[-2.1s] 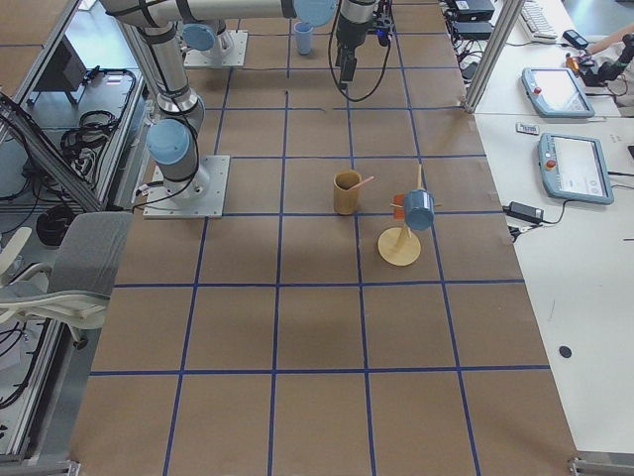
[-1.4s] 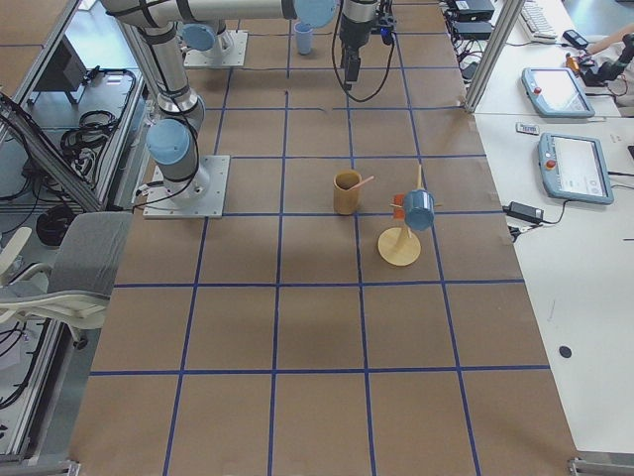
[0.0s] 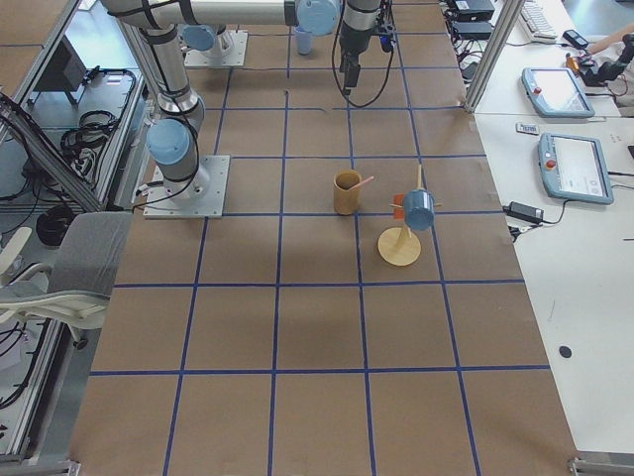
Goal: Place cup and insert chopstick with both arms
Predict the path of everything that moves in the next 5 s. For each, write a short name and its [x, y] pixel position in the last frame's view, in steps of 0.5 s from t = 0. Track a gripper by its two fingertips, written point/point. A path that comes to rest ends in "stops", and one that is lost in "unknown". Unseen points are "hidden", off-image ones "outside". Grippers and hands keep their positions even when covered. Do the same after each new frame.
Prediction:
robot's left gripper: outside outside outside outside outside outside outside/[323, 3] [312, 13]/[312, 25] [304, 24]/[304, 35] [304, 31]/[303, 39] [306, 35]/[306, 35]
robot's right gripper: [343, 73]/[345, 94] [342, 75]/[345, 96] [348, 72]/[351, 93] [348, 72]/[351, 92] [347, 73]/[350, 94] [350, 75]/[352, 96] [356, 79]/[359, 99] [361, 83]/[364, 103] [360, 97]/[361, 117] [360, 103]/[359, 124] [361, 127]/[355, 148]

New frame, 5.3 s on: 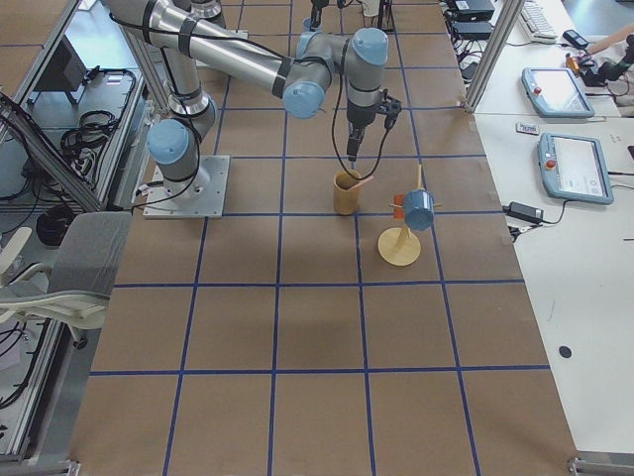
pink chopstick: [357, 185] [357, 185] [357, 185] [357, 185] [357, 185] [357, 185] [357, 185] [357, 185] [357, 185] [356, 180] [356, 172]
robot's left gripper: [312, 32]/[312, 33] [318, 45]/[319, 45] [327, 73]/[327, 74] [337, 92]/[337, 93] [349, 91]/[349, 92] [372, 87]/[373, 88] [379, 88]/[380, 88] [378, 89]/[380, 93] [378, 78]/[384, 91] [380, 62]/[387, 74] [363, 31]/[364, 44]
robot's right gripper: [360, 139]/[352, 160] [357, 158]/[348, 179] [363, 168]/[355, 190] [369, 173]/[359, 194] [367, 179]/[362, 191] [367, 179]/[363, 189] [373, 179]/[369, 188] [373, 179]/[370, 185] [376, 176]/[375, 180] [378, 170]/[377, 172] [379, 157]/[378, 159]

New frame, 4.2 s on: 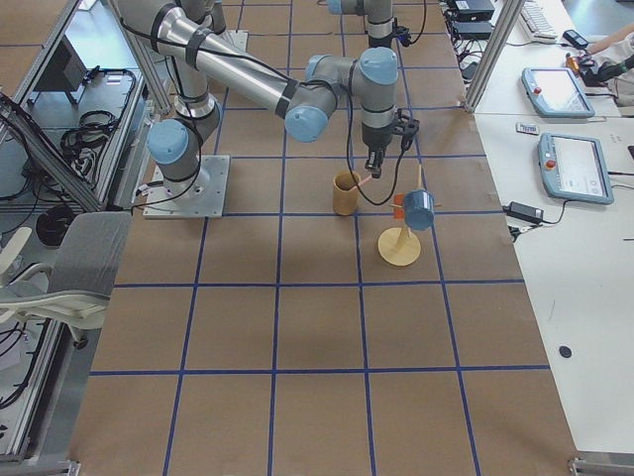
pink chopstick: [357, 185] [356, 177] [358, 163] [366, 139] [374, 115] [380, 94] [385, 77] [390, 65] [393, 70] [389, 82] [386, 94]
robot's left gripper: [379, 74]/[385, 87] [375, 49]/[380, 61] [349, 20]/[349, 33] outside/[333, 4] outside stops
robot's right gripper: [377, 174]/[376, 178] [378, 163]/[377, 165] [380, 151]/[379, 153] [384, 127]/[383, 129] [395, 92]/[395, 94] [400, 60]/[399, 61] [400, 35]/[400, 36] [403, 35]/[403, 36] [406, 39]/[406, 42] [399, 32]/[400, 46] [376, 55]/[375, 71]

